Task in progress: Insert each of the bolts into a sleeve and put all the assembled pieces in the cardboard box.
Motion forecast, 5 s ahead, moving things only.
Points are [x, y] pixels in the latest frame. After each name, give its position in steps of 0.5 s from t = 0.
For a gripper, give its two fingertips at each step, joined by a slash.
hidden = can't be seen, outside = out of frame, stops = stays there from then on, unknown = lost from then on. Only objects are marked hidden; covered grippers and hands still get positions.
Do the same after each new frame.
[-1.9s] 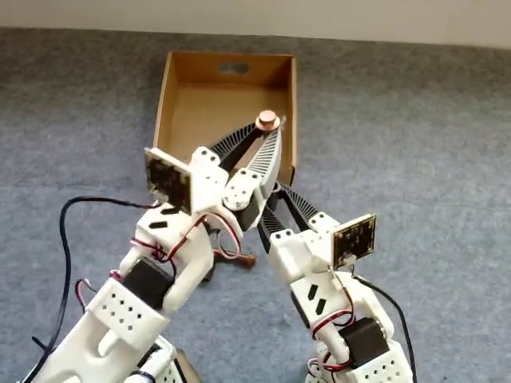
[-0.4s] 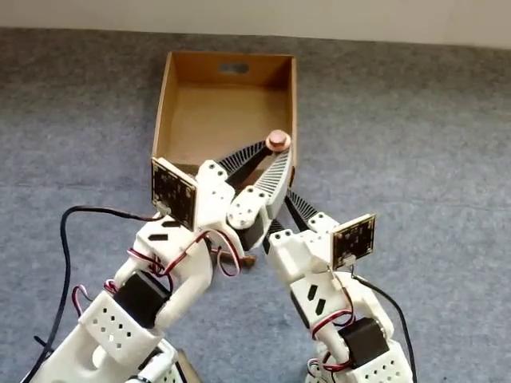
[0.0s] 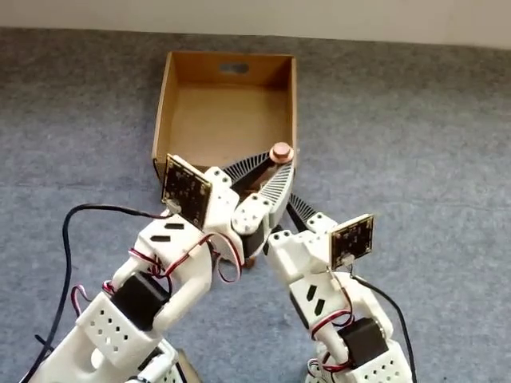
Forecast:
copper bolt: [279, 166] [275, 164] [271, 162] [272, 164] [272, 167] [271, 168] [269, 169] [270, 177] [271, 184] [272, 189] [273, 192]
left gripper: [274, 152]/[292, 159] [270, 149]/[289, 153] [264, 148]/[284, 152] [267, 149]/[286, 152] [267, 152]/[286, 156] [264, 155]/[283, 158] [263, 156]/[282, 160] [263, 165]/[281, 169] [257, 168]/[280, 176] [250, 170]/[279, 182] [241, 171]/[266, 182]

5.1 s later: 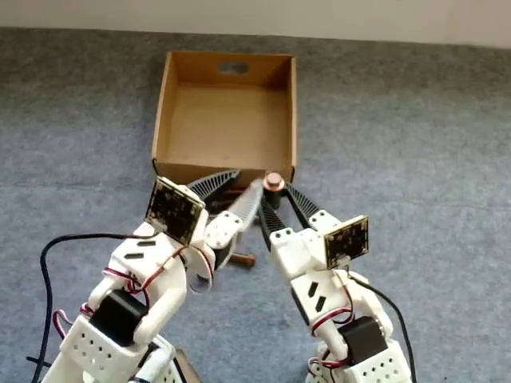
copper bolt: [273, 191] [273, 191] [292, 176] hidden hidden hidden hidden [271, 154] [264, 155] hidden hidden
black sleeve: [272, 194] [273, 194] [292, 177] hidden hidden hidden hidden hidden hidden hidden hidden
left gripper: [240, 171]/[260, 180] [153, 166]/[167, 168] [126, 196]/[140, 197] [127, 201]/[140, 202] [127, 205]/[141, 206] stops
right gripper: [261, 190]/[285, 184] [261, 189]/[286, 185] [279, 168]/[308, 164] [275, 158]/[300, 154] [270, 147]/[292, 145] [267, 140]/[286, 138] [267, 145]/[286, 143] [265, 150]/[284, 147] [259, 151]/[278, 149] stops

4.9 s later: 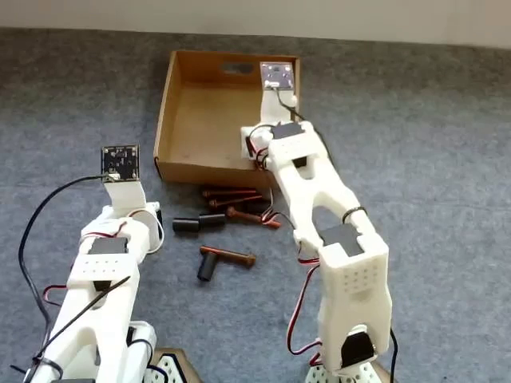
copper bolt: hidden [266, 155] hidden hidden hidden hidden hidden [282, 155] [283, 155] [283, 155] hidden
left gripper: [128, 209]/[141, 210] [128, 209]/[141, 210] [128, 209]/[141, 210] [128, 209]/[141, 210] [128, 209]/[141, 210] [128, 209]/[141, 210] [128, 209]/[141, 210] [128, 209]/[141, 210] [128, 209]/[141, 210] [127, 209]/[141, 210] [113, 211]/[126, 210]
right gripper: [259, 150]/[278, 149] [259, 146]/[278, 145] [241, 157]/[260, 153] [254, 156]/[276, 150] [253, 156]/[278, 150] [252, 156]/[279, 150] [261, 151]/[287, 147] [266, 138]/[293, 135] [277, 119]/[306, 115] [272, 151]/[300, 145] [233, 213]/[258, 201]

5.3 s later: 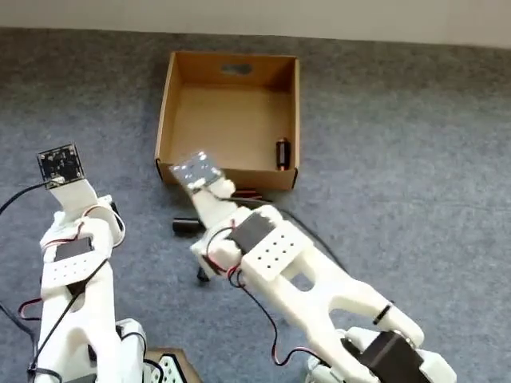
black sleeve: [207, 266] hidden hidden hidden hidden hidden hidden hidden hidden hidden [329, 223]
left gripper: [93, 215]/[105, 210] [88, 219]/[99, 212] [82, 223]/[92, 213] [81, 223]/[91, 214] [81, 223]/[91, 214] [81, 223]/[91, 214] [81, 223]/[91, 214] [81, 223]/[91, 214] [81, 223]/[91, 214] [95, 218]/[107, 211] [129, 212]/[143, 214]
right gripper: [205, 252]/[228, 236] [199, 261]/[223, 245] [193, 270]/[219, 254] [195, 271]/[217, 259] [235, 267]/[256, 258] [284, 262]/[304, 256] [314, 259]/[333, 255] [313, 260]/[332, 255] [313, 257]/[332, 252] [316, 242]/[335, 238] [320, 226]/[340, 224]

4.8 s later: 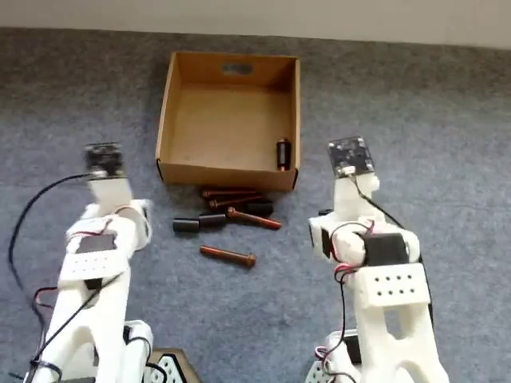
black sleeve: [327, 223] [332, 224] [336, 226] [341, 228] [327, 236] [319, 239] stops
left gripper: [117, 209]/[131, 207] [148, 217]/[160, 223] [180, 225]/[189, 238] [212, 233]/[218, 254] [222, 236]/[226, 262] [228, 242]/[231, 265] [225, 246]/[227, 262] [214, 257]/[217, 270] [187, 258]/[194, 268] [178, 258]/[187, 269] [180, 260]/[188, 271]
right gripper: [319, 226]/[339, 223] [323, 227]/[343, 225] [327, 228]/[347, 227] [331, 229]/[351, 230] [317, 238]/[337, 237] [310, 241]/[330, 239] stops

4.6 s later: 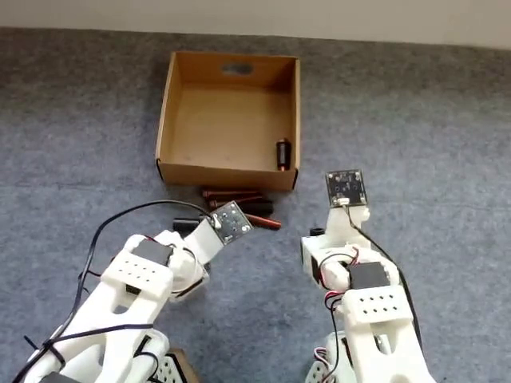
black sleeve: [318, 240] [318, 240] [318, 240] [318, 240] [318, 240] [318, 240] [323, 221] [329, 191] [326, 178] stops
copper bolt: hidden hidden hidden [186, 270] [188, 270] [189, 273] hidden [208, 147] [239, 120] [286, 109] [314, 121]
left gripper: [177, 259]/[186, 269] [180, 261]/[189, 271] [183, 262]/[192, 274] [184, 260]/[197, 277] [188, 259]/[200, 276] [192, 260]/[202, 274] [195, 239]/[206, 249] [199, 172]/[216, 178] [232, 108]/[253, 110] [280, 94]/[301, 97] [309, 106]/[328, 110]
right gripper: [308, 242]/[328, 240] [308, 242]/[328, 240] [308, 242]/[328, 240] [308, 242]/[328, 240] [308, 242]/[328, 240] [308, 242]/[328, 240] [312, 219]/[332, 218] [317, 185]/[339, 186] [314, 170]/[337, 172] stops

